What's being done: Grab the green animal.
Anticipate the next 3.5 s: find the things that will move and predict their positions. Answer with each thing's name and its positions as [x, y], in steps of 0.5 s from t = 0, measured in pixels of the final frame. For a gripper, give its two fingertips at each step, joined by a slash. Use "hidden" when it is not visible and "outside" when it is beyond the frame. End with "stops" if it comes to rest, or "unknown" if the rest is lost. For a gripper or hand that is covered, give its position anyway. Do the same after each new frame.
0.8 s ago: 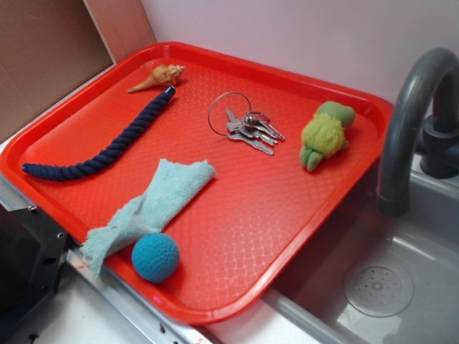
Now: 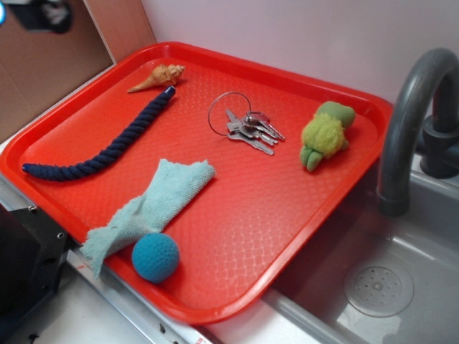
green plush animal: [326, 134] [326, 134] [326, 134] [326, 134] [319, 133] [305, 127] [272, 105] [245, 88]
metal keys on ring: [247, 125] [247, 125] [247, 125] [247, 125] [247, 125] [246, 126] [241, 128] [237, 130]
robot's right gripper: [4, 26]/[56, 29] [111, 35]/[168, 34] [215, 67]/[270, 70] [277, 98]/[329, 100] [305, 122]/[352, 129] [318, 123]/[352, 131] [307, 128]/[336, 136] [238, 70]/[276, 66]

